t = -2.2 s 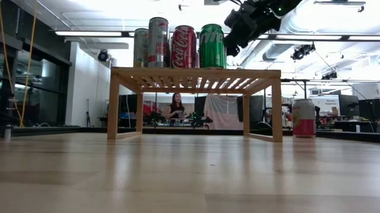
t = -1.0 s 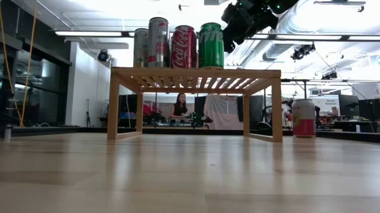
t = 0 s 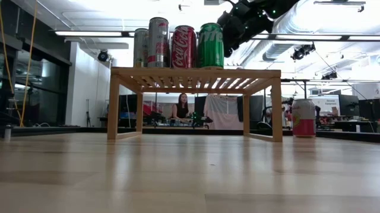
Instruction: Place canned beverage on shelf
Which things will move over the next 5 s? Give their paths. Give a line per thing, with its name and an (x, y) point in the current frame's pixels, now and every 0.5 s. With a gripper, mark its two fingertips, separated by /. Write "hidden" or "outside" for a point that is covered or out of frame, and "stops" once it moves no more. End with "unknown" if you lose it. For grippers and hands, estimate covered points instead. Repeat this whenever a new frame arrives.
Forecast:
robot's right gripper: (209, 51)/(208, 58) (209, 51)/(208, 59) (212, 49)/(211, 57) (211, 47)/(210, 56) (212, 46)/(210, 58) (228, 34)/(229, 44) (248, 0)/(251, 21) outside/(256, 19) (255, 0)/(258, 21) (255, 12)/(257, 30) (251, 22)/(254, 40)

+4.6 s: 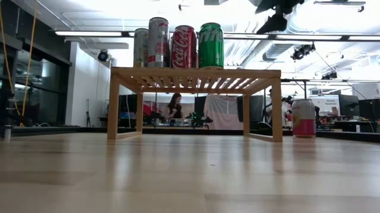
green Sprite can: hidden hidden hidden hidden hidden (180, 2) (191, 1) (203, 0) (205, 0) (207, 0) (209, 0)
robot's right gripper: (255, 15)/(257, 33) (251, 22)/(254, 40) (250, 22)/(254, 40) outside/(241, 17) outside outside outside outside outside outside/(235, 16) outside

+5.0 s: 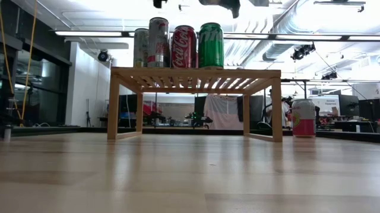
green Sprite can: (209, 0) hidden hidden (186, 1) (181, 21) (187, 15) (192, 10) (200, 8) (221, 16) (227, 36) (225, 49)
robot's left gripper: outside outside outside outside (184, 24)/(193, 11) (198, 10)/outside (200, 12)/(206, 1) (201, 11)/outside outside outside outside
robot's right gripper: outside outside outside outside outside outside outside/(197, 0) outside outside (247, 5)/(253, 12) (216, 44)/(224, 51)

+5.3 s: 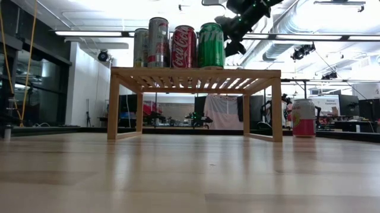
white and pink can: (303, 118) (303, 118) (303, 118) (303, 118) (303, 118) (303, 118) (303, 118) (303, 118) (303, 118) (302, 118) (298, 101)
robot's right gripper: (210, 50)/(217, 58) (206, 53)/(214, 62) (203, 51)/(212, 62) (203, 50)/(213, 61) (213, 27)/(220, 38) (267, 26)/(275, 34) (286, 81)/(308, 82) (292, 92)/(315, 90) (289, 104)/(313, 101) (292, 110)/(311, 106) (290, 96)/(307, 92)

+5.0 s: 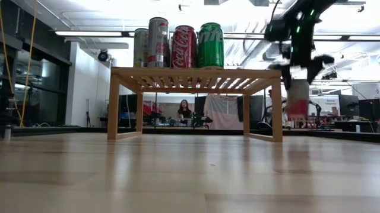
white and pink can: (297, 99) (261, 36) (247, 46) (233, 55) (230, 57) stops
robot's right gripper: (289, 92)/(306, 89) (257, 27)/(267, 31) (227, 44)/(234, 46) (223, 52)/(230, 54) (224, 52)/(230, 54) (224, 51)/(230, 54) (222, 52)/(228, 55) (223, 52)/(228, 55) (223, 52)/(229, 55) (223, 52)/(229, 56) (224, 47)/(230, 52)

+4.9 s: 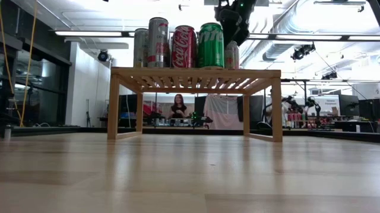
robot's right gripper: (222, 50)/(230, 55) (231, 26)/(239, 34) outside/(250, 11) outside/(252, 9) outside/(267, 0) outside/(365, 4) outside outside outside outside outside

